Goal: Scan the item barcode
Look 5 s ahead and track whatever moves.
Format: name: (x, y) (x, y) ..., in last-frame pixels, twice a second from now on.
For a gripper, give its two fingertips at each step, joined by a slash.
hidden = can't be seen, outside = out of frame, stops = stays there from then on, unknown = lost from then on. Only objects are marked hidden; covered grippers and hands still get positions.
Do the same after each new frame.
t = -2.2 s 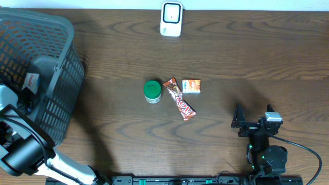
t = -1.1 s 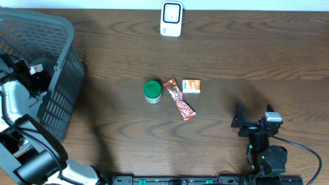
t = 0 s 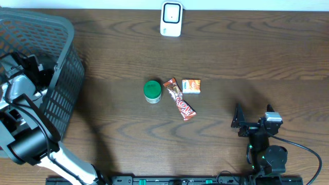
white and blue Panadol box: (39, 75) (41, 73) (9, 54) (36, 54) (125, 55) (196, 74) (213, 91) (209, 97) (209, 99) stops
robot's left gripper: (36, 85)/(54, 79) (41, 82)/(51, 78) (22, 74)/(33, 70) (20, 67)/(32, 61) (130, 58)/(141, 59) (196, 78)/(205, 82) (203, 96)/(213, 97) (207, 105)/(226, 96) (169, 60)/(196, 59) (69, 2)/(118, 7) (74, 11)/(119, 18)

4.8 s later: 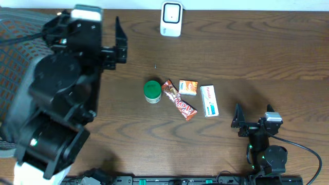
robot's left gripper: (71, 11)/(117, 18) (73, 10)/(119, 18) (27, 21)/(84, 28) outside/(19, 84) outside outside outside outside/(10, 156) (43, 115)/(86, 115) (68, 104)/(103, 107) (78, 103)/(111, 108)
robot's right gripper: (239, 104)/(266, 104) (239, 104)/(266, 104) (239, 104)/(266, 104) (239, 104)/(266, 104) (239, 104)/(266, 104) (239, 104)/(266, 104) (239, 104)/(266, 104) (239, 104)/(267, 104) (234, 105)/(261, 104) (225, 111)/(250, 108) (210, 102)/(229, 101)

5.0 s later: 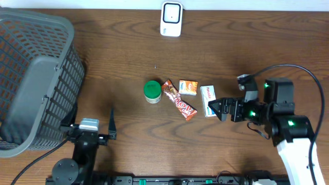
white and blue Panadol box: (209, 101) (209, 101) (209, 101) (209, 101) (210, 101) (209, 101) (202, 102) (206, 98) (209, 92) (203, 82) (195, 72)
robot's left gripper: (78, 103)/(111, 108) (89, 104)/(118, 110) (91, 105)/(119, 111) (93, 109)/(120, 115) (94, 112)/(121, 118) (95, 116)/(121, 122) stops
robot's right gripper: (210, 102)/(229, 101) (210, 102)/(233, 104) (203, 100)/(226, 103) (201, 102)/(223, 105) (204, 93)/(225, 96) (203, 97)/(213, 97) (197, 97)/(203, 97) (206, 94)/(209, 95) (204, 83)/(205, 82) (201, 81)/(204, 80) (190, 62)/(196, 61)

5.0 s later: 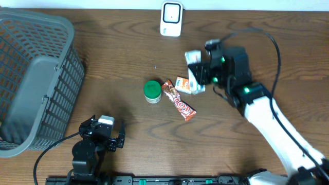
white and blue Panadol box: (195, 72) (187, 34) (180, 12) (175, 12) (183, 19) (245, 41) (293, 62) (303, 78) (313, 95) (315, 98) (315, 98)
robot's right gripper: (190, 62)/(196, 61) (186, 15)/(193, 13) (174, 4)/(181, 0) (165, 11)/(170, 6) (178, 15)/(182, 10) (251, 32)/(257, 29) (306, 55)/(315, 57) (320, 85)/(328, 90) outside (249, 38)/(268, 51) (181, 60)/(207, 62)

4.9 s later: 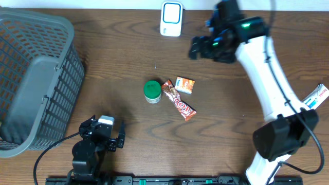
small orange packet: (185, 85) (185, 85) (189, 83) (194, 81) (198, 79) (198, 79) (198, 79) (206, 84) (208, 85) (208, 85) (213, 83)
robot's right gripper: (187, 55)/(212, 57) (174, 76)/(197, 80) (175, 85)/(194, 88) (183, 86)/(195, 83) (190, 84)/(206, 73) (177, 71)/(185, 69) (188, 73)/(188, 73) (201, 88)/(201, 88) (205, 90)/(205, 90) (190, 92)/(190, 92) (217, 86)/(217, 86)

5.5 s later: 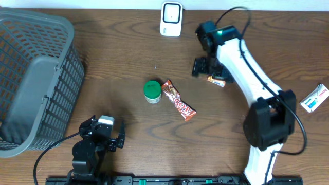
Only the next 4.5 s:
small orange packet: (217, 80) (217, 79) (218, 79) (219, 80) (221, 80) (220, 82) (218, 84) (205, 64) (189, 38) (173, 12)
robot's right gripper: (199, 76)/(224, 81) (204, 70)/(225, 80) (206, 74)/(227, 82) (210, 72)/(231, 79) (214, 76)/(229, 80) (215, 81)/(227, 84) (210, 80)/(222, 85) (205, 64)/(217, 68) (170, 33)/(184, 33) (164, 12)/(177, 11)

